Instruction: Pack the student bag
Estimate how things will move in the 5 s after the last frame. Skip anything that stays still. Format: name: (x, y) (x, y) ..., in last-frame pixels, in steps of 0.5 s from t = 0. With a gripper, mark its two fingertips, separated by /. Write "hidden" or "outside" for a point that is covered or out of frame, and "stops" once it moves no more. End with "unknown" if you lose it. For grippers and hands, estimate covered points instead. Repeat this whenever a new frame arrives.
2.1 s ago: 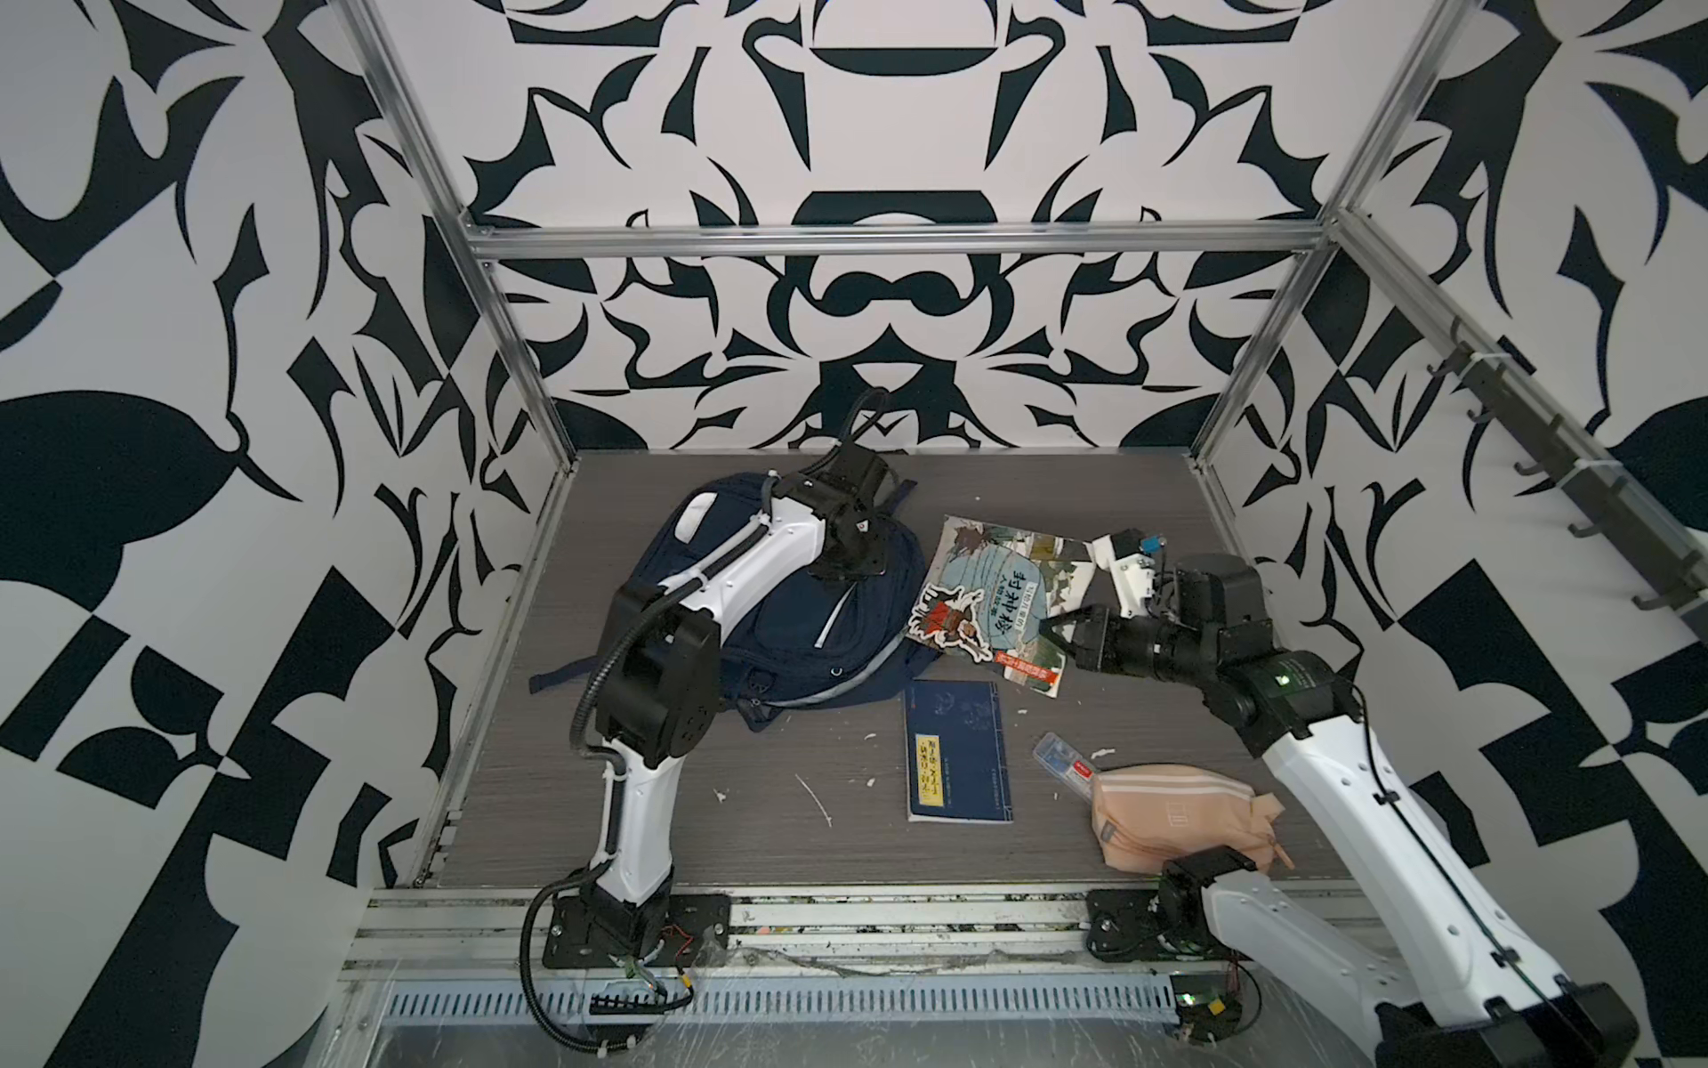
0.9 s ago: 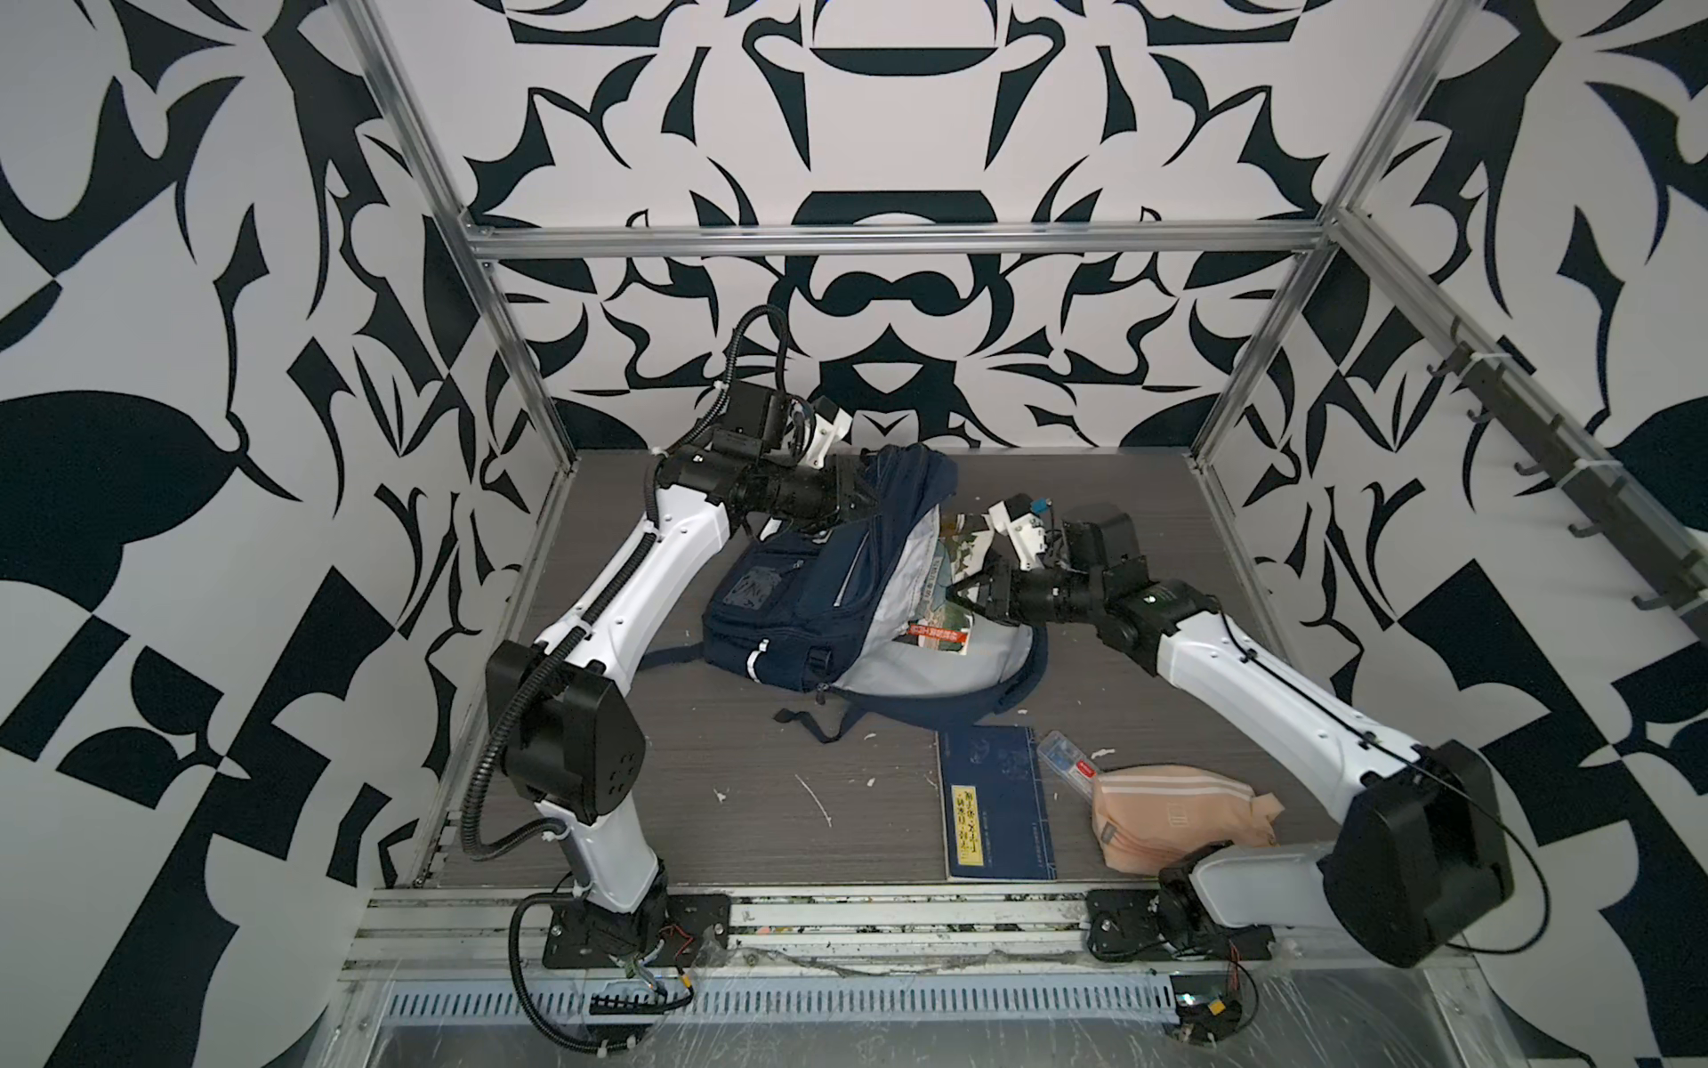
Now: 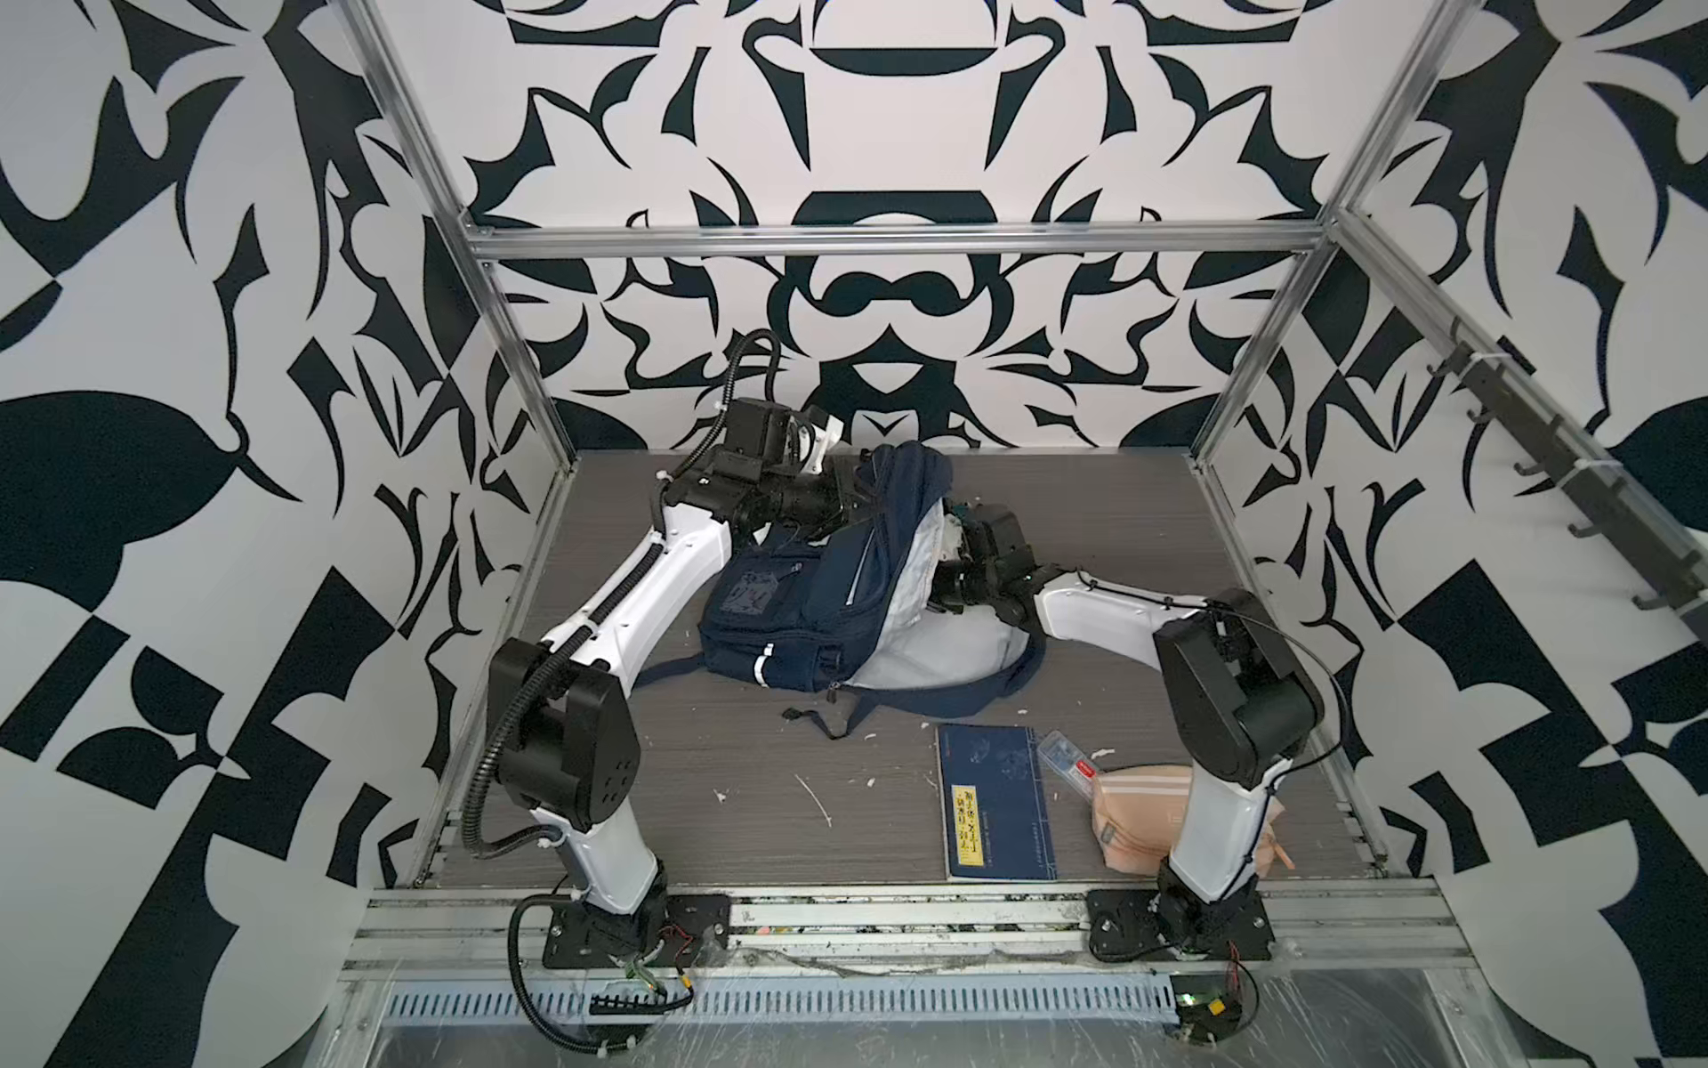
navy backpack: (857, 593) (838, 587) (811, 587) stops
blue book with yellow label: (993, 801) (993, 801) (993, 801) (993, 801) (993, 801) (992, 801) (980, 798) (970, 798) (966, 794) (963, 783) (963, 774)
left gripper: (865, 505)/(865, 494) (849, 504)/(850, 491) (849, 516)/(853, 498) (875, 601)/(881, 578) (913, 721)/(918, 701) (941, 785)/(941, 769) (929, 785)/(931, 769) (922, 779)/(925, 763) (918, 773)/(920, 760) (917, 765)/(920, 754) (925, 757)/(927, 746)
right gripper: (923, 577)/(923, 593) (944, 585)/(945, 611) (996, 665)/(998, 685) (1009, 717)/(1011, 736) (1012, 751)/(1015, 770) (1002, 772)/(1005, 788) (990, 774)/(993, 788) (985, 774)/(988, 788) (988, 773)/(991, 786) (991, 764)/(993, 774) (992, 750)/(993, 761)

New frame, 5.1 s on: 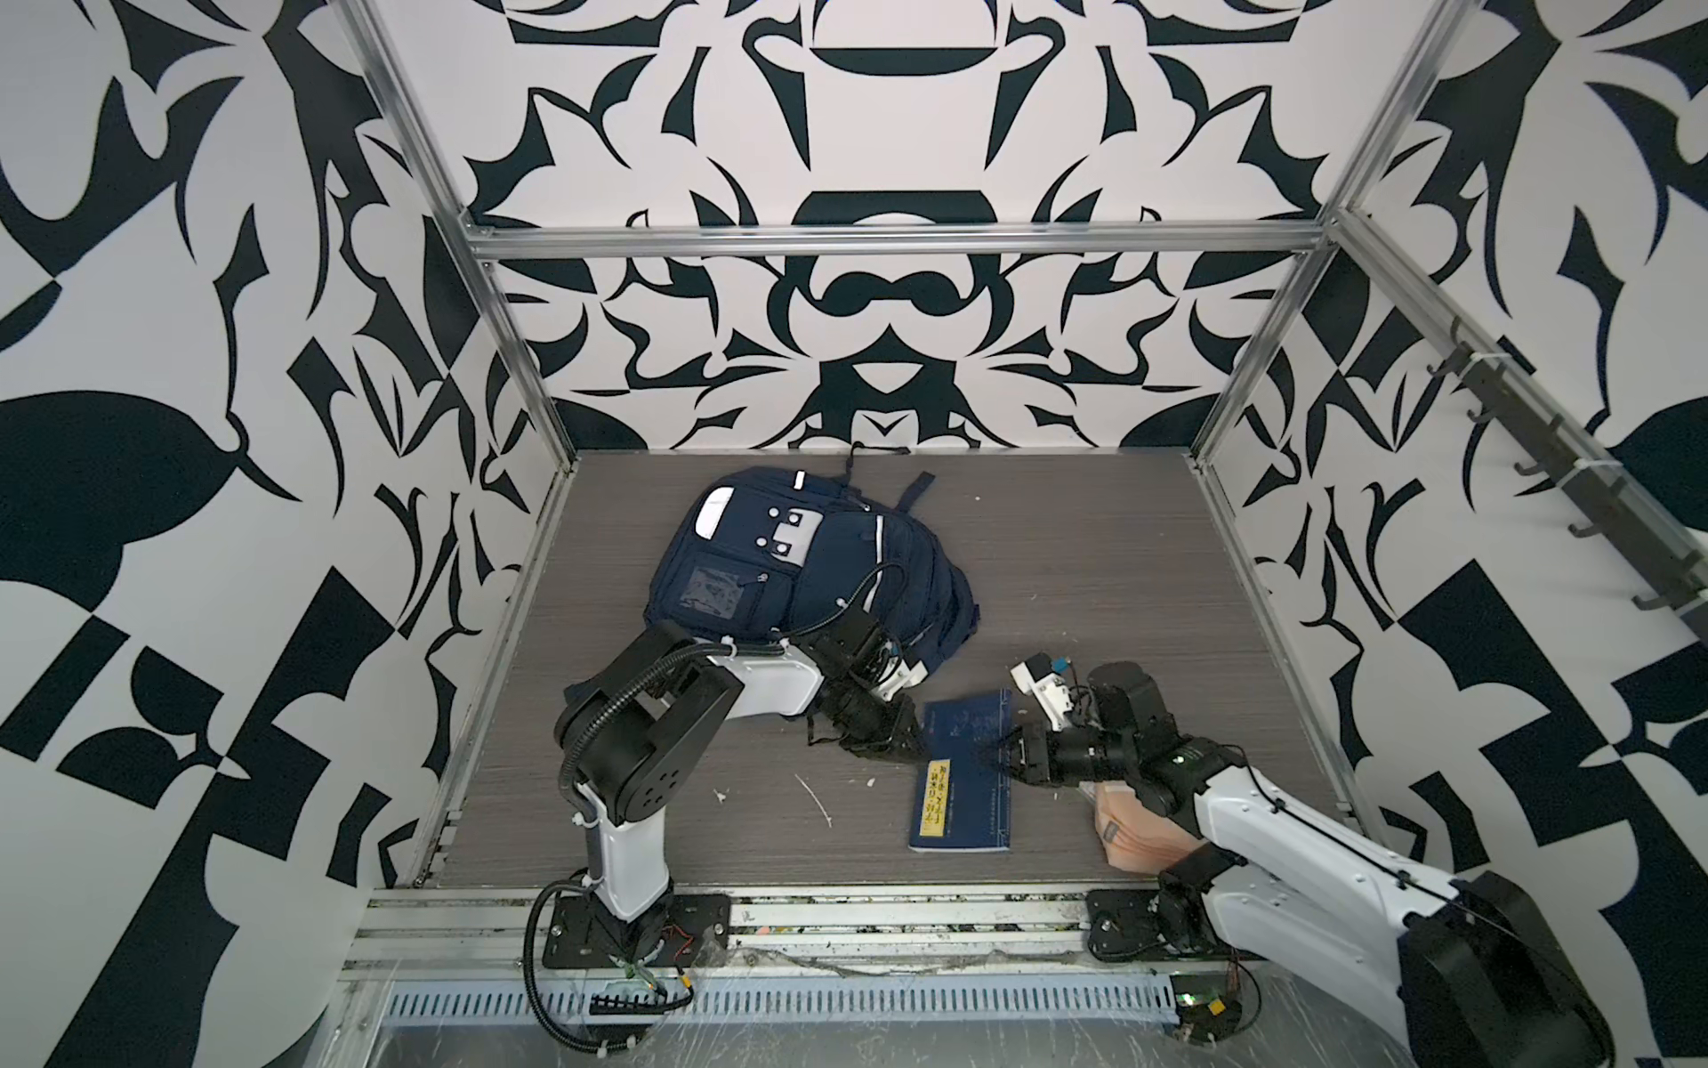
blue book with yellow label: (963, 772) (974, 737) (976, 686) (967, 671) (955, 664) (940, 652) (918, 613) (895, 574) (892, 550) (894, 546) (908, 545)
left gripper: (926, 756)/(929, 745) (955, 705)/(958, 694) (960, 658)/(960, 647) (955, 643)/(956, 633) (948, 636)/(950, 627) (936, 623)/(938, 615) (905, 587)/(907, 578) (874, 551)/(875, 541) (864, 527)/(864, 516) (863, 520)/(863, 510) (852, 530)/(858, 508)
right gripper: (993, 748)/(993, 758) (990, 721)/(990, 732) (990, 667)/(992, 678) (990, 643)/(994, 657) (990, 625)/(995, 643) (989, 609)/(994, 630) (983, 595)/(988, 616) (977, 582)/(982, 601) (948, 569)/(957, 593) (936, 552)/(944, 571) (945, 542)/(949, 553)

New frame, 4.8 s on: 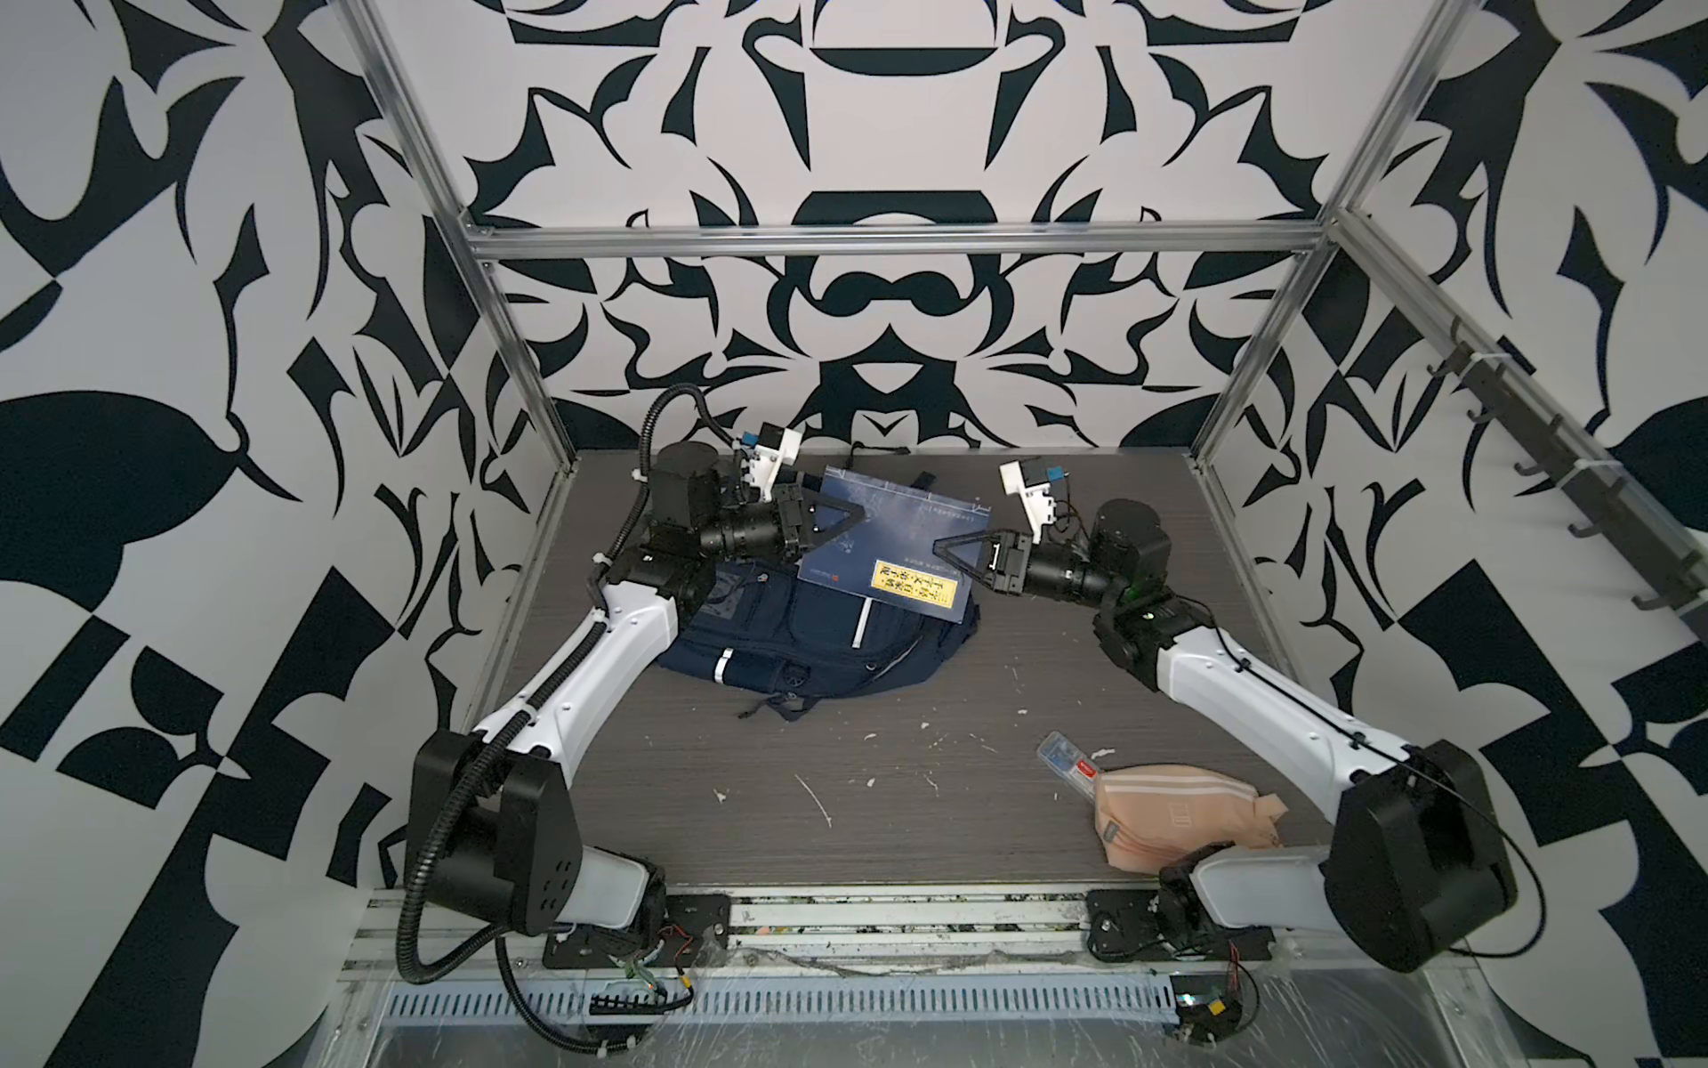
navy backpack: (806, 587) (806, 587) (806, 587) (806, 587) (806, 587) (807, 590) (817, 600) (841, 607) (871, 610) (889, 617) (891, 619)
blue book with yellow label: (894, 545) (929, 545) (1033, 563) (1073, 601) (1079, 604) (1081, 605) (1067, 598) (1026, 597) (977, 612) (921, 611) hidden
left gripper: (862, 518)/(862, 507) (838, 547)/(851, 510) (867, 526)/(875, 499) (907, 558)/(926, 542) (919, 579)/(936, 570) (921, 590)/(932, 585) (891, 563)/(900, 555) (865, 526)/(869, 516) (877, 510)/(878, 499) (905, 518)/(905, 507) (910, 521)/(910, 510)
right gripper: (934, 542)/(939, 555) (961, 542)/(963, 550) (1062, 563)/(1062, 574) (1097, 601)/(1097, 611) (1103, 604)/(1103, 615) (1106, 605)/(1106, 616) (1094, 598)/(1094, 608) (1052, 596)/(1052, 607) (1002, 610)/(1002, 620) (945, 611)/(945, 622) (939, 601)/(939, 611)

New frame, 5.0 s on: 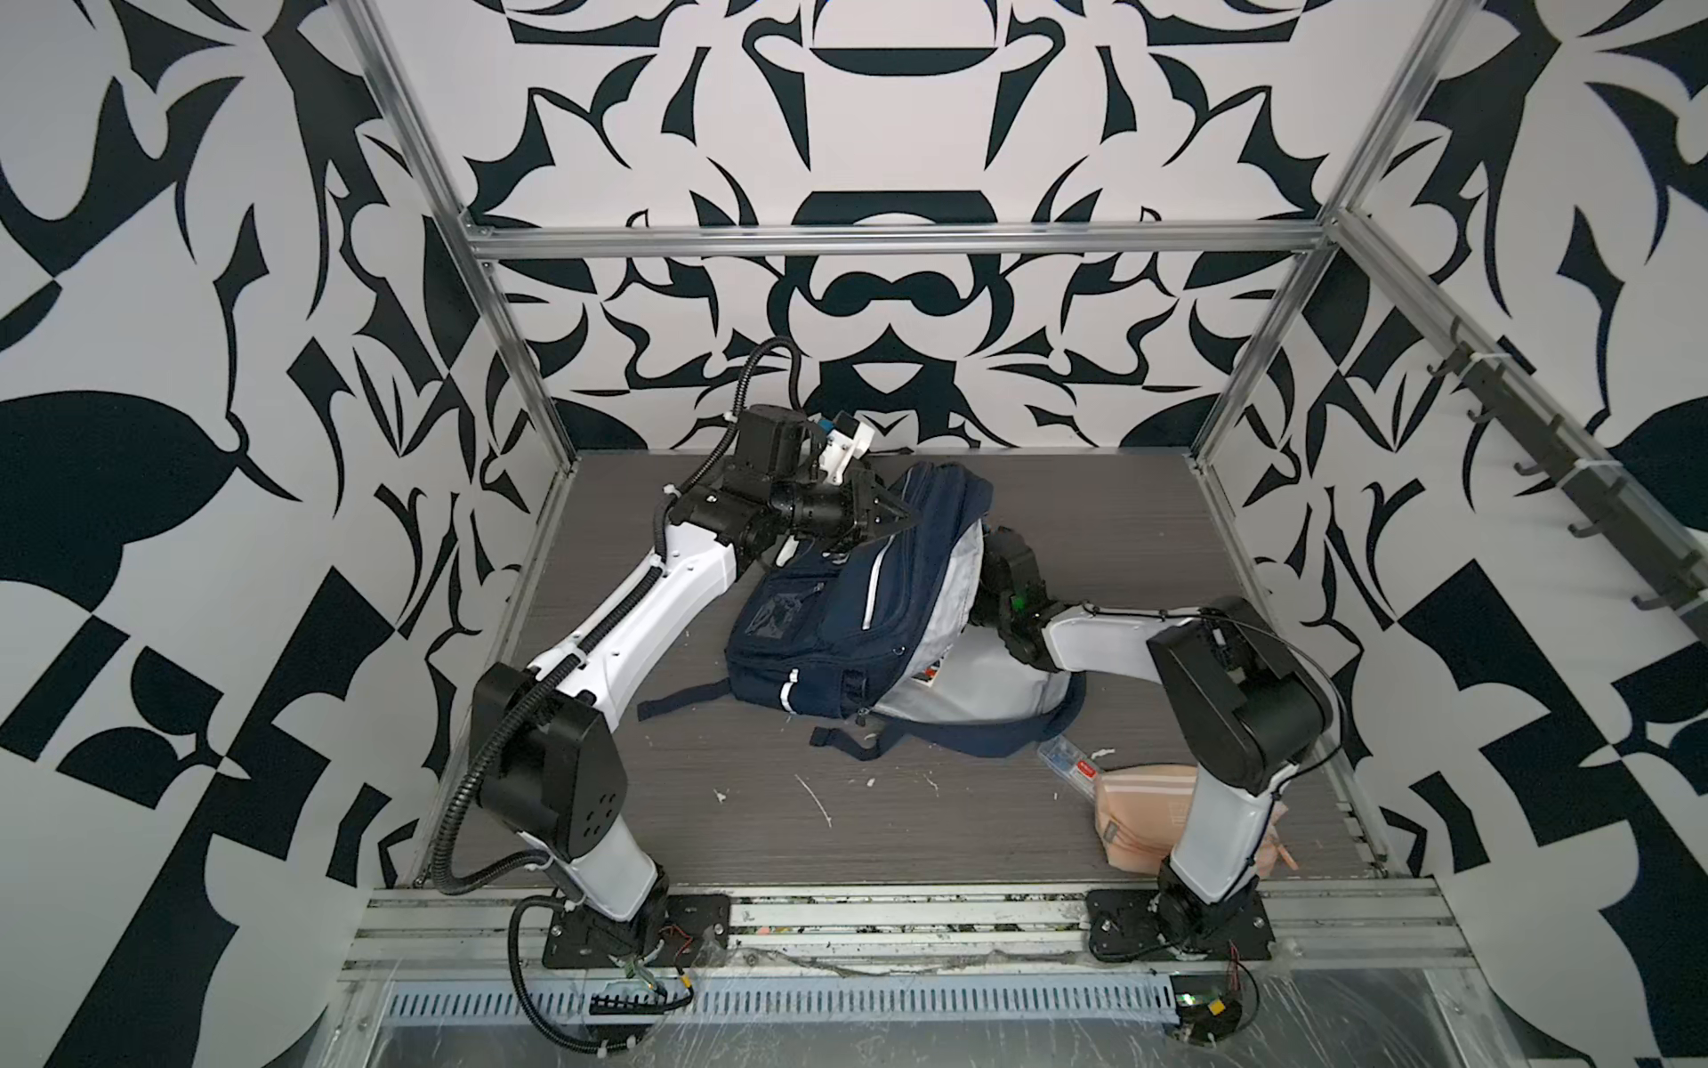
navy backpack: (891, 619) (886, 619) (883, 617) (867, 611) (856, 611) (854, 608) (853, 608) (852, 607) (850, 603) (850, 596) (859, 584)
left gripper: (910, 521)/(910, 510) (907, 523)/(907, 513) (897, 521)/(897, 510) (884, 522)/(885, 511) (894, 534)/(899, 521) (893, 567)/(903, 550) (843, 622)/(854, 602) (793, 677)/(804, 655) (763, 705)/(774, 681) (766, 689)/(776, 665) (779, 662)/(788, 642)
right gripper: (939, 601)/(939, 611) (939, 593)/(939, 609) (953, 587)/(953, 611) (973, 614)/(974, 642) (1008, 648)/(1011, 676) (1005, 657)/(1010, 683) (988, 658)/(993, 681) (971, 659)/(976, 679) (959, 659)/(964, 677) (952, 657)/(958, 676) (937, 659)/(943, 676)

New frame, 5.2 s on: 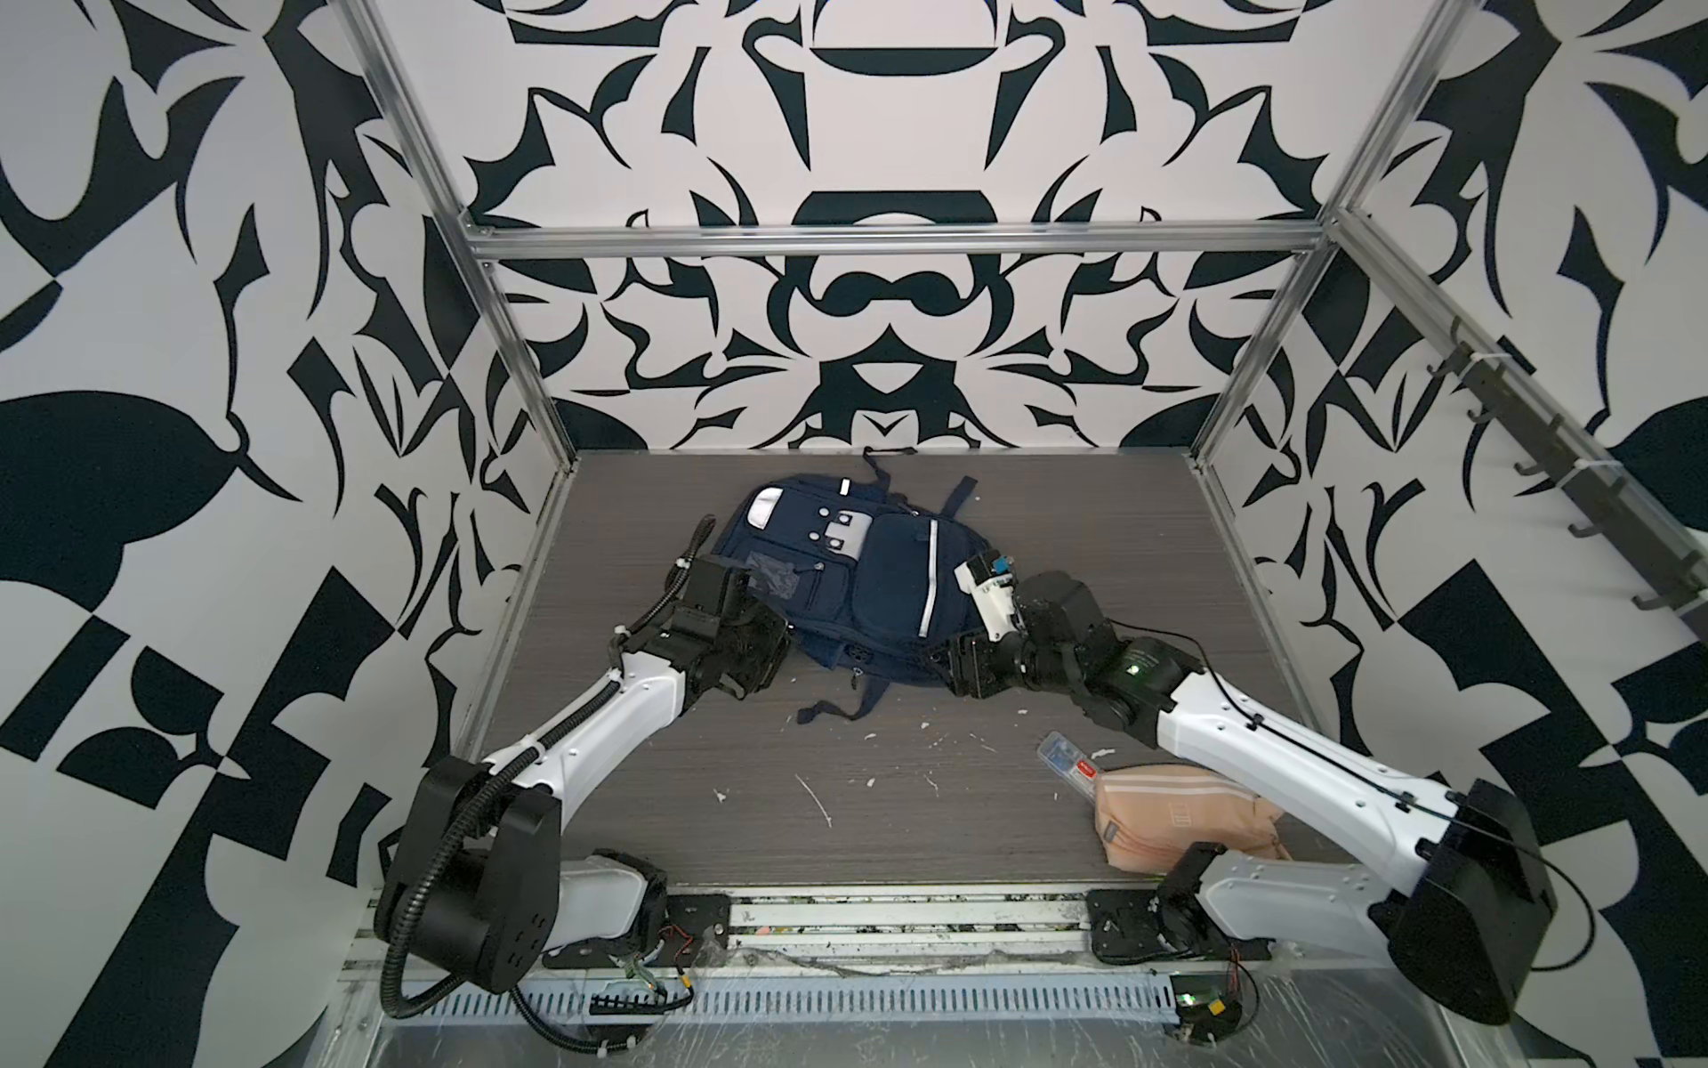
navy backpack: (862, 579) (881, 569) (891, 569) (895, 568) (899, 567) (895, 565) (869, 563) (871, 560) (878, 557) (868, 559) (864, 562)
left gripper: (785, 651)/(793, 633) (806, 638)/(811, 619) (817, 635)/(822, 617) (819, 634)/(825, 615) (822, 632)/(828, 613) (817, 626)/(823, 609) (783, 607)/(787, 591) (765, 577)/(766, 561) (794, 596)/(795, 579) (839, 649)/(842, 630) (843, 649)/(846, 631)
right gripper: (931, 659)/(937, 676) (891, 676)/(902, 694) (875, 676)/(883, 689) (894, 669)/(901, 681) (913, 662)/(920, 674) (936, 655)/(941, 665) (963, 653)/(965, 663) (971, 654)/(974, 665) (949, 654)/(952, 664) (911, 661)/(915, 673) (898, 667)/(903, 681)

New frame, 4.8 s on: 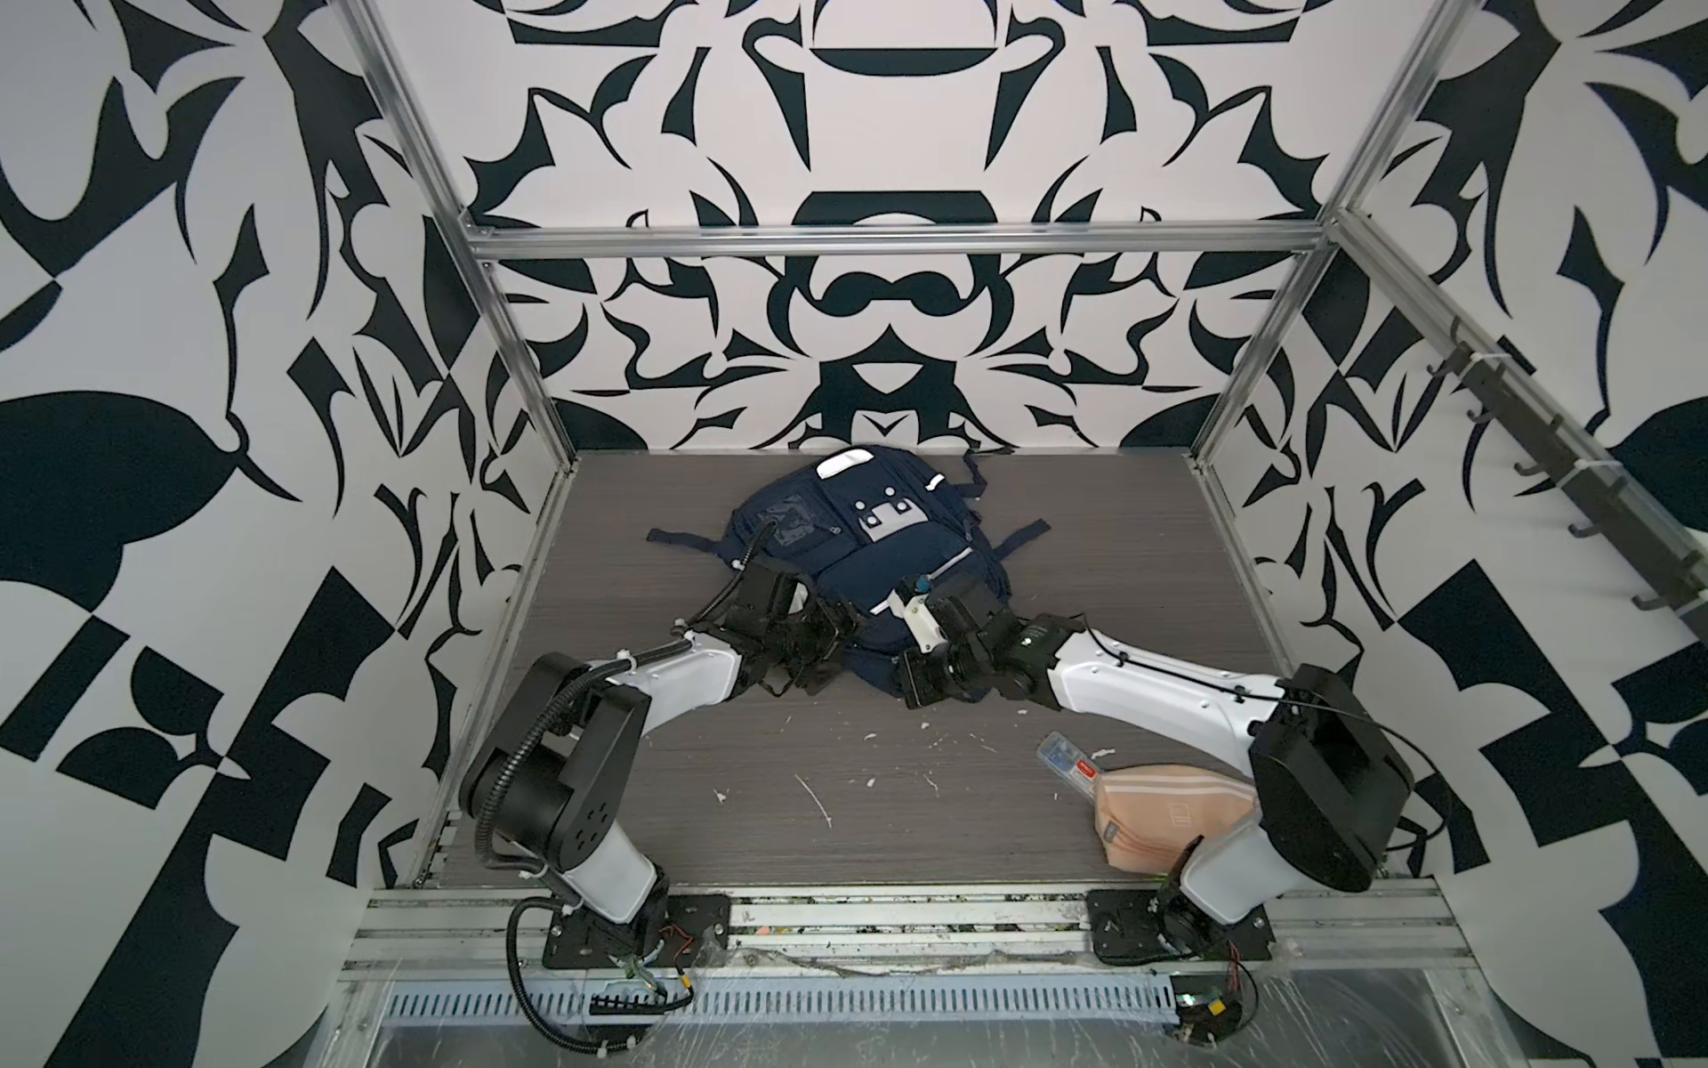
navy backpack: (865, 561) (862, 563) (851, 572) (842, 578) (832, 583) (821, 587) (823, 588) (841, 592) stops
left gripper: (849, 649)/(851, 630) (835, 649)/(838, 633) (815, 649)/(818, 633) (807, 651)/(808, 633) (794, 670)/(794, 651) (780, 692)/(780, 674) (764, 687)/(764, 669) (757, 679)/(757, 664) stops
right gripper: (897, 667)/(902, 681) (899, 667)/(905, 681) (959, 652)/(965, 665) (942, 653)/(947, 666) (902, 667)/(908, 680) (862, 683)/(870, 696) (886, 680)/(894, 690) (937, 657)/(942, 667) (969, 621)/(974, 632) (969, 603)/(974, 614) (969, 595)/(977, 606)

